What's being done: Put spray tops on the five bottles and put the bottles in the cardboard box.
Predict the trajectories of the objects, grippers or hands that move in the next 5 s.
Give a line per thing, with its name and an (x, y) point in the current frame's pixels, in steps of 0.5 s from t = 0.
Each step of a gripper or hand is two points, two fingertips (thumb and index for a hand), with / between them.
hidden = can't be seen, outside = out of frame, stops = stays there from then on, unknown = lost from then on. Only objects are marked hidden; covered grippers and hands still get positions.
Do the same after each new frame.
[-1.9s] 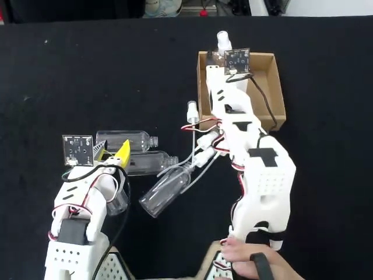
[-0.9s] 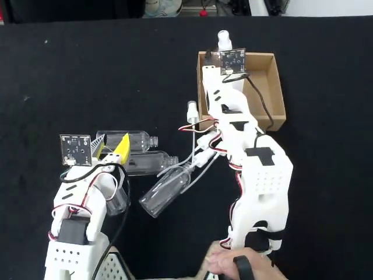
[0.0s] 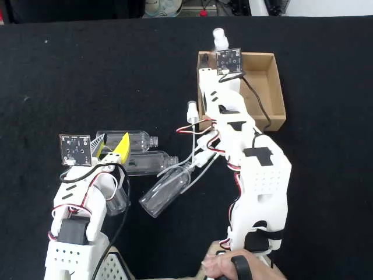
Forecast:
left gripper: (105, 134)/(128, 132) (105, 134)/(128, 132) (105, 134)/(128, 132) (105, 134)/(128, 132) (105, 134)/(128, 132) (105, 134)/(128, 132) (105, 134)/(128, 132) (103, 135)/(126, 133) (98, 136)/(121, 133) (83, 139)/(105, 134) (62, 143)/(83, 134)
right gripper: (205, 54)/(227, 55) (202, 54)/(227, 55) (199, 54)/(226, 55) (197, 54)/(225, 55) (197, 54)/(225, 55) (196, 54)/(228, 55) (198, 56)/(231, 57) (205, 70)/(241, 71) (220, 104)/(256, 99) (209, 127)/(243, 116) (180, 141)/(211, 126)
human hand: (207, 278)/(202, 263) (201, 279)/(195, 266) (199, 279)/(192, 266) (199, 279)/(192, 266) (199, 279)/(193, 267) (201, 279)/(195, 268) (201, 279)/(195, 272) outside outside outside outside

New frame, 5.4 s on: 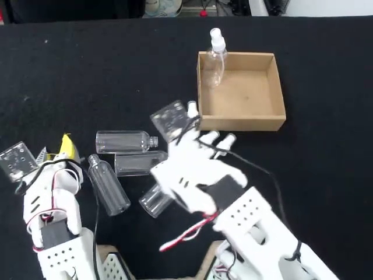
clear plastic bottle: (108, 185) (108, 185) hidden hidden (168, 132) (211, 150) (283, 181) (307, 196) hidden hidden hidden
clear plastic bottle: (126, 142) (126, 142) (126, 134) stops
left gripper: (45, 147)/(65, 134) (8, 160)/(17, 142) (0, 162)/(8, 143) (1, 161)/(11, 142) (1, 159)/(15, 140) (31, 154)/(47, 139) (79, 145)/(99, 139) (89, 143)/(110, 139) stops
right gripper: (157, 153)/(185, 133) (110, 175)/(135, 157) (104, 186)/(126, 171) (123, 168)/(145, 155) (146, 143)/(170, 132) (199, 149)/(222, 143) (271, 175)/(294, 176) (294, 185)/(317, 184) (302, 190)/(323, 192) (306, 187)/(326, 192) (319, 168)/(340, 172)

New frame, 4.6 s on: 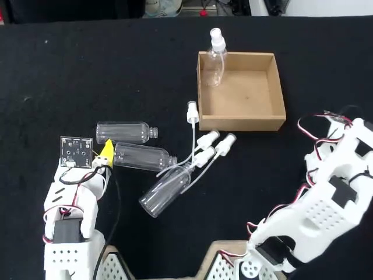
left gripper: (89, 143)/(110, 139) (89, 143)/(110, 139) (89, 143)/(110, 139) (86, 144)/(107, 139) (82, 144)/(102, 139) (64, 164)/(82, 157) (64, 187)/(82, 180) (65, 191)/(83, 185) stops
right gripper: (307, 185)/(326, 191) (322, 163)/(344, 167) (311, 157)/(335, 162) (299, 162)/(322, 166) (279, 163)/(302, 168) (272, 167)/(295, 171) (270, 168)/(293, 173) (266, 173)/(289, 177) (262, 180)/(285, 184) (259, 188)/(282, 192) (258, 197)/(280, 200)

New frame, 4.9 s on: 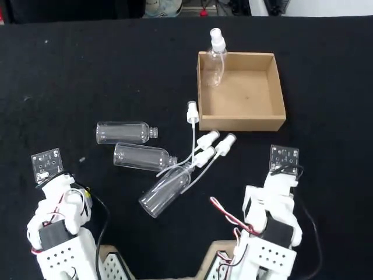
right gripper: (258, 197)/(280, 200) (257, 197)/(280, 201) (257, 198)/(280, 201) (257, 198)/(280, 201) (257, 198)/(280, 201) (257, 198)/(280, 201) (257, 198)/(280, 201) (257, 198)/(280, 201) (257, 198)/(280, 201) (254, 192)/(277, 195) (263, 160)/(286, 163)

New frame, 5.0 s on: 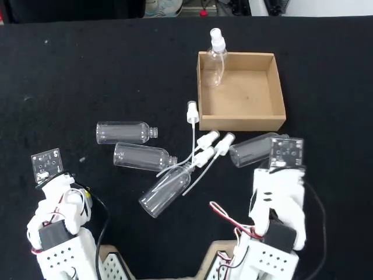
clear plastic bottle: (258, 149) (258, 149) (258, 149) (258, 149) (263, 152) (270, 158) (280, 169) (290, 178) (308, 176) (314, 178) hidden
right gripper: (263, 160)/(286, 163) (266, 140)/(288, 147) (263, 140)/(284, 151) (259, 139)/(280, 155) (262, 142)/(281, 159) (269, 147)/(285, 162) (273, 164)/(291, 164) (276, 176)/(295, 166) (294, 170)/(315, 163) (301, 171)/(322, 169) (302, 168)/(323, 170)

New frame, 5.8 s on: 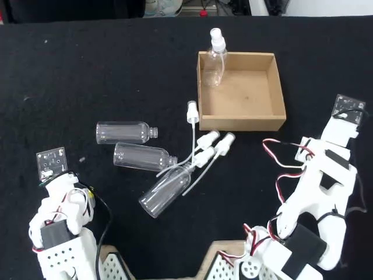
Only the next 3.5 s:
left gripper: (69, 190)/(87, 184) (69, 190)/(87, 184) (69, 190)/(87, 184) (69, 190)/(87, 184) (69, 190)/(87, 184) (69, 190)/(87, 184) (69, 190)/(87, 184) (64, 173)/(82, 169)
right gripper: (303, 163)/(324, 171) (312, 148)/(334, 156) (319, 136)/(342, 145) (316, 138)/(339, 146) (313, 139)/(336, 147) (313, 139)/(336, 147) (317, 137)/(340, 145) (290, 132)/(315, 135)

